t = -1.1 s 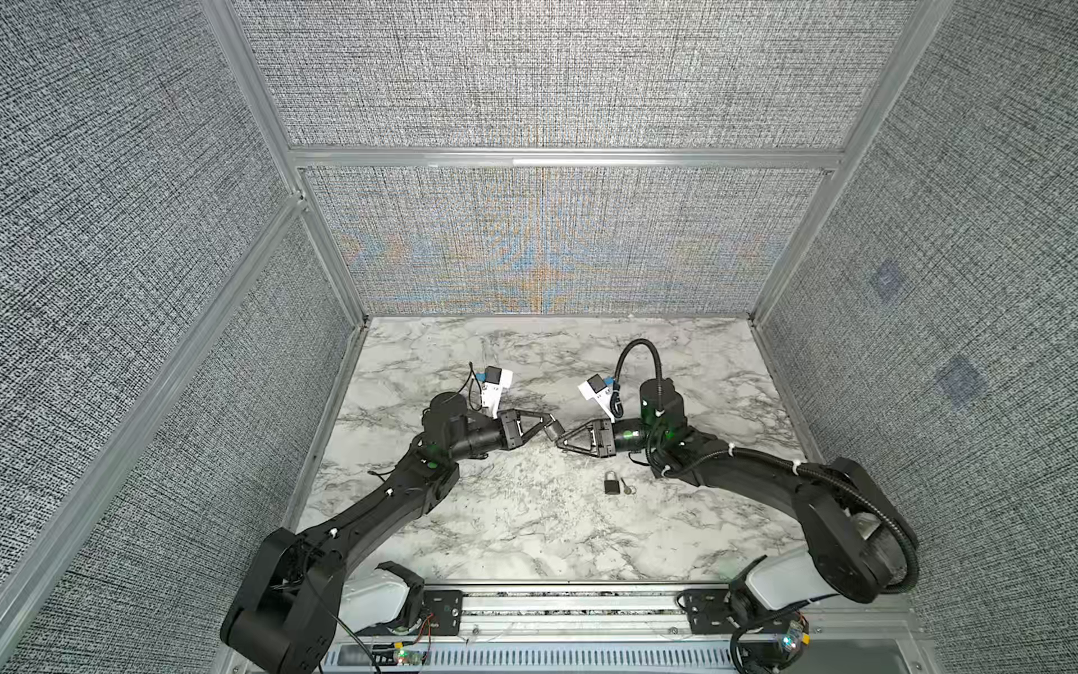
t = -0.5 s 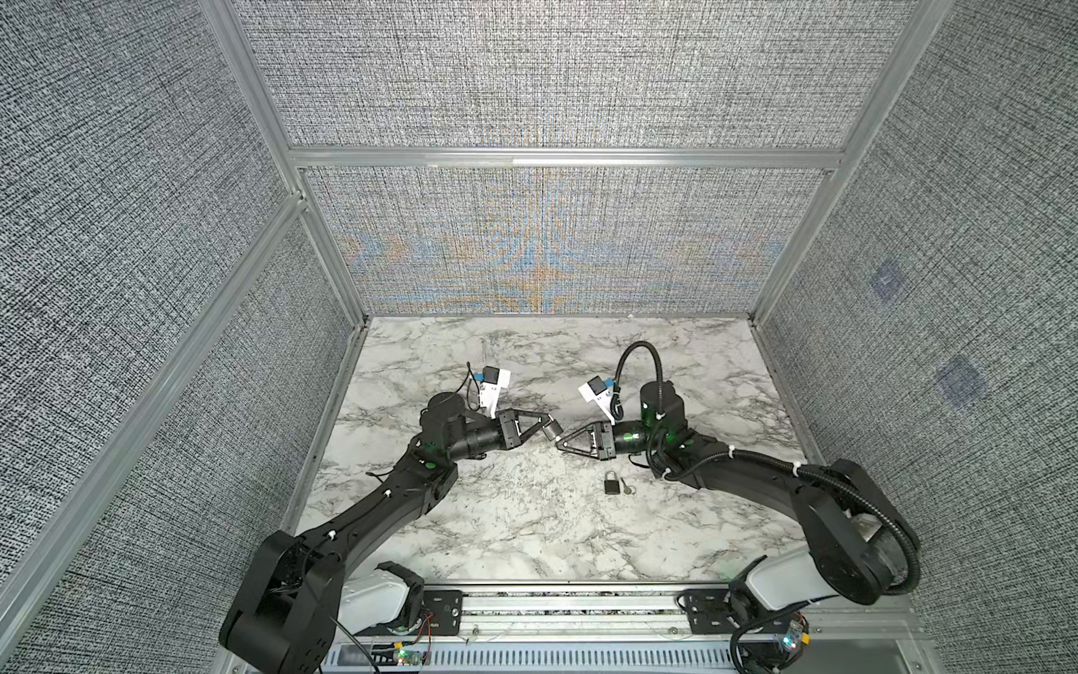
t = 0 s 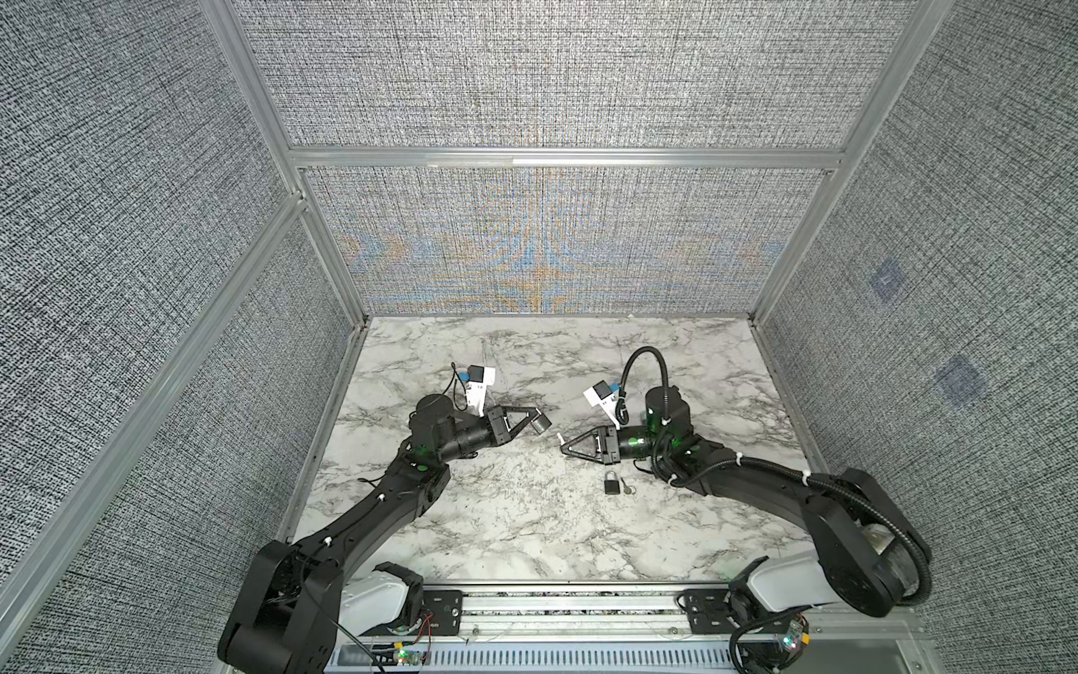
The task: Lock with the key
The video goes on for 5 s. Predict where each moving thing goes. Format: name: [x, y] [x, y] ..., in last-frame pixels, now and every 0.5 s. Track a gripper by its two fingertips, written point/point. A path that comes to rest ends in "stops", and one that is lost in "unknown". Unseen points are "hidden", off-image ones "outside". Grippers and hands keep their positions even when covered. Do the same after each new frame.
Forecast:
black padlock: [541, 421] [541, 432] [549, 440] [559, 446] stops
small silver key: [561, 441] [582, 430] [596, 433] [598, 437] [591, 439] [582, 441] [573, 443] stops
robot's left gripper: [535, 412]/[535, 412] [537, 426]/[537, 425] [547, 435]/[547, 435] [559, 439]/[559, 438] [557, 440]/[561, 438] [546, 432]/[552, 430] [528, 418]/[534, 417] [524, 415]/[530, 414] [523, 416]/[530, 414] [518, 413]/[525, 411] [485, 394]/[498, 390]
robot's right gripper: [563, 449]/[563, 449] [583, 435]/[583, 435] [598, 437]/[598, 437] [600, 442]/[600, 442] [595, 437]/[595, 437] [585, 439]/[585, 439] [574, 443]/[574, 443] [571, 442]/[573, 442] [568, 440]/[573, 441] [571, 430]/[576, 430] [592, 410]/[598, 410]

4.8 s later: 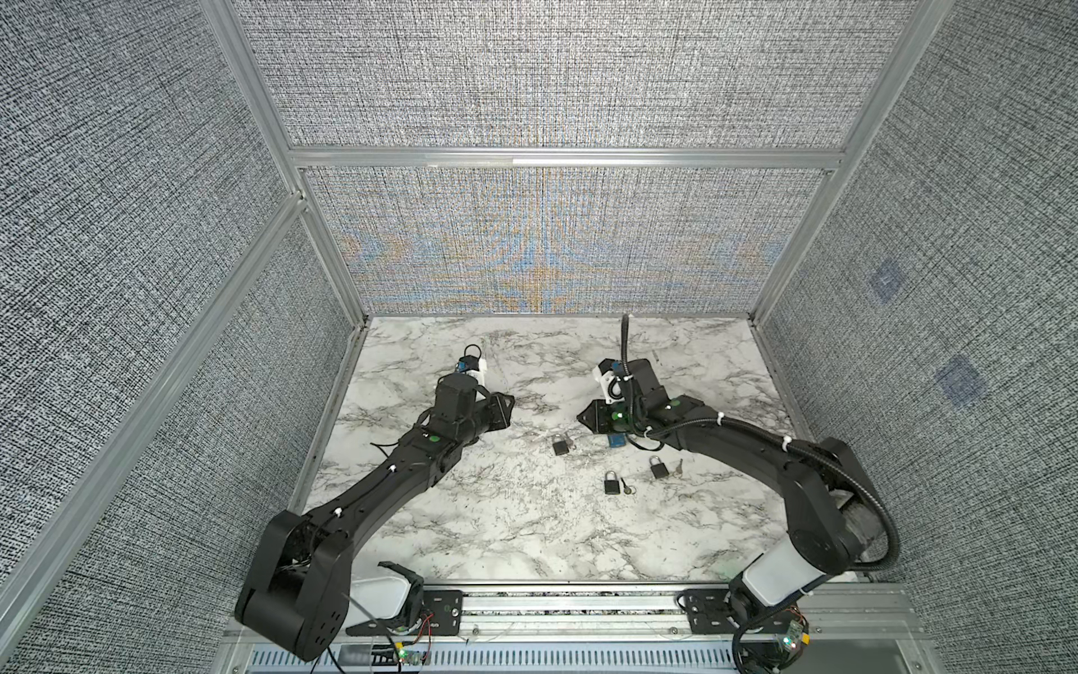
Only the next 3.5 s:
robot's left gripper: [505, 401]/[513, 399] [460, 393]/[482, 386] [425, 392]/[466, 380] [400, 397]/[445, 384] [373, 420]/[417, 408] [389, 417]/[431, 412] [389, 409]/[432, 405] [390, 408]/[433, 405]
robot's right gripper: [579, 418]/[585, 418] [618, 394]/[625, 393] [657, 396]/[693, 397] [692, 393]/[735, 404] [714, 408]/[758, 421] [695, 401]/[738, 407] stops

